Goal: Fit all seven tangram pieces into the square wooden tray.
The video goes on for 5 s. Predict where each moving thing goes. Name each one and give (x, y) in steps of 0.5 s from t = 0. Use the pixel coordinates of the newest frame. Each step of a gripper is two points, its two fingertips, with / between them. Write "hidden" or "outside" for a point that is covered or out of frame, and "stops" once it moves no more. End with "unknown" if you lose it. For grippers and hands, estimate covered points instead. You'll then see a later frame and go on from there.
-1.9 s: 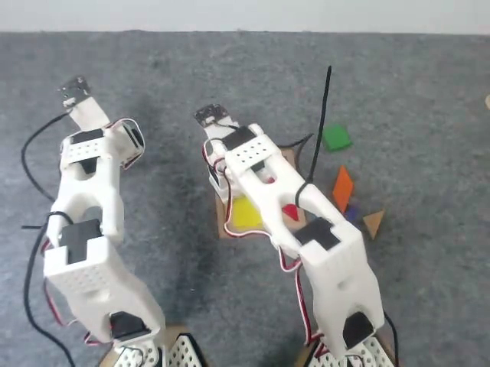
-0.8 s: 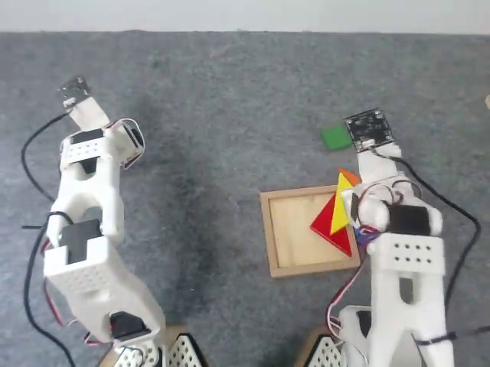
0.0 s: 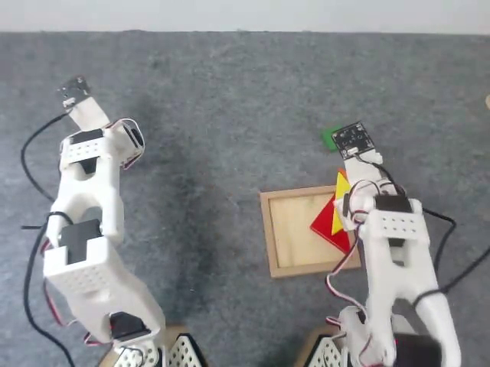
large yellow triangle: (345, 203) (333, 203) (322, 204) (316, 206) stops
right gripper: (353, 213)/(363, 209) (339, 212)/(349, 207) (332, 207)/(343, 203) (315, 202)/(326, 197) (308, 193)/(318, 188) (314, 194)/(324, 190) (316, 195)/(327, 191) (309, 192)/(319, 188) (312, 196)/(323, 192) stops

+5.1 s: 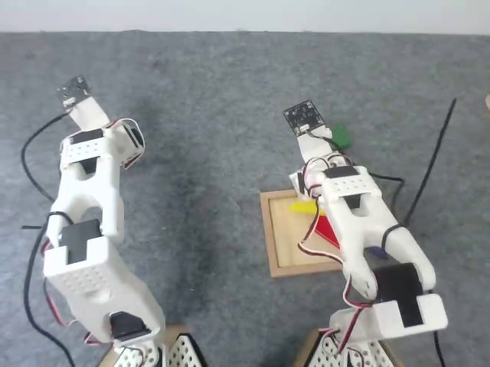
square wooden tray: (310, 231) (310, 231) (310, 231) (310, 231) (310, 231) (310, 231) (310, 231) (310, 231) (310, 231) (310, 231) (278, 226)
large yellow triangle: (317, 205) (318, 204) (317, 204) (316, 203) (316, 203) (311, 204) (304, 206) (304, 206) (304, 206) (304, 206) (284, 205)
large red triangle: (334, 225) (334, 225) (334, 225) (334, 225) (334, 225) (334, 225) (334, 225) (332, 224) (332, 224) (332, 224) (301, 233)
left gripper: (127, 156)/(138, 149) (127, 156)/(138, 149) (127, 156)/(138, 149) (127, 156)/(138, 149) (127, 156)/(138, 149) (127, 156)/(138, 149) (127, 156)/(138, 149) (128, 157)/(139, 150) (230, 186)/(247, 191) (259, 220)/(270, 225) (247, 198)/(256, 201)
right gripper: (313, 196)/(324, 193) (322, 196)/(333, 192) (330, 200)/(341, 197) (338, 205)/(349, 202) (347, 208)/(358, 205) (343, 210)/(353, 207) (335, 212)/(345, 209) (332, 217)/(343, 214) (351, 222)/(361, 220) stops

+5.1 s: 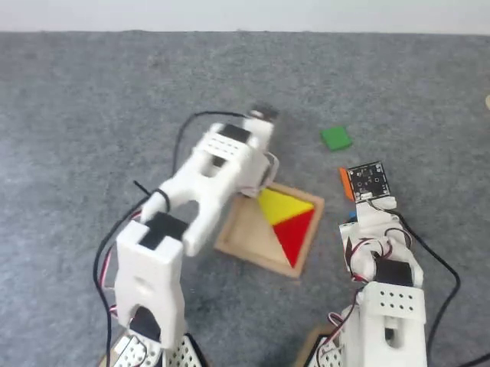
square wooden tray: (269, 225) (248, 184) stops
large yellow triangle: (279, 205) (249, 164) stops
large red triangle: (293, 235) (271, 187) (270, 181) stops
orange parallelogram: (354, 187) (354, 187) (354, 187) (354, 187) hidden hidden hidden hidden (378, 175) hidden hidden
left gripper: (243, 190)/(251, 193) (217, 155)/(226, 156) (186, 152)/(200, 149) (147, 152)/(160, 145) (139, 151)/(152, 143) stops
right gripper: (351, 222)/(361, 220) (351, 222)/(361, 220) (357, 212)/(369, 209) (372, 186)/(390, 183) (351, 192)/(371, 181) (346, 192)/(363, 181) (358, 184)/(374, 173) (373, 173)/(388, 164) (353, 175)/(368, 166) (264, 184)/(278, 176) (239, 183)/(255, 175)

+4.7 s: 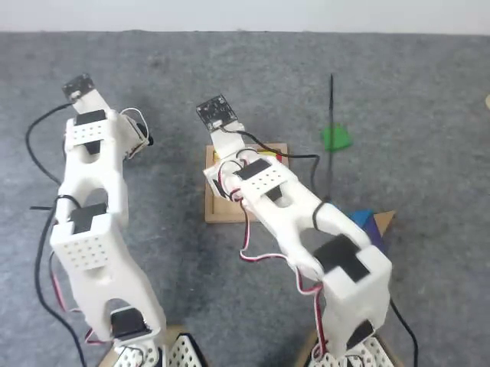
right gripper: (228, 188)/(243, 180) (247, 180)/(263, 171) (266, 171)/(283, 163) (258, 202)/(271, 193) (248, 206)/(259, 198) (235, 204)/(246, 195) (227, 204)/(239, 193) (226, 206)/(238, 194) (227, 208)/(240, 196) (225, 210)/(237, 196) (234, 205)/(246, 191)

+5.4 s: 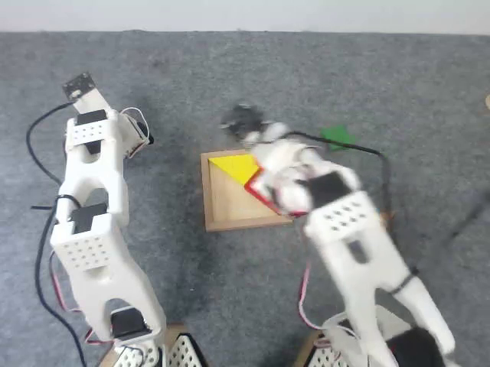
orange parallelogram: hidden (286, 113) (286, 113) hidden hidden hidden (298, 104) stops
left gripper: (140, 150)/(153, 142) (140, 150)/(153, 142) (142, 150)/(155, 143) (145, 151)/(158, 143) (145, 151)/(158, 144) (145, 152)/(158, 144) (145, 152)/(158, 144) stops
right gripper: (268, 188)/(281, 177) (324, 181)/(339, 169) (294, 148)/(311, 138) (282, 132)/(298, 123) (291, 123)/(307, 114) (301, 115)/(316, 107) (318, 107)/(332, 101) (326, 97)/(339, 92) (317, 102)/(331, 98) (314, 107)/(327, 104) (313, 108)/(327, 107)

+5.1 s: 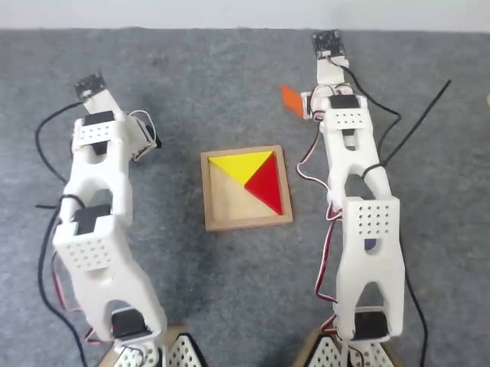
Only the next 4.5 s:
left gripper: (148, 154)/(161, 147) (149, 155)/(162, 148) (149, 155)/(162, 148) (196, 87)/(212, 84) (263, 93)/(275, 89) (247, 94)/(258, 93) (226, 100)/(239, 100) (194, 156)/(207, 158) (167, 208)/(177, 212) (156, 229)/(164, 234)
right gripper: (313, 109)/(327, 107) (309, 111)/(322, 111) (309, 100)/(323, 101) (377, 105)/(391, 105) (370, 163)/(385, 164) (364, 175)/(381, 176) (363, 185)/(379, 185) (364, 186)/(378, 187) (361, 197)/(373, 198) (354, 239)/(366, 238)

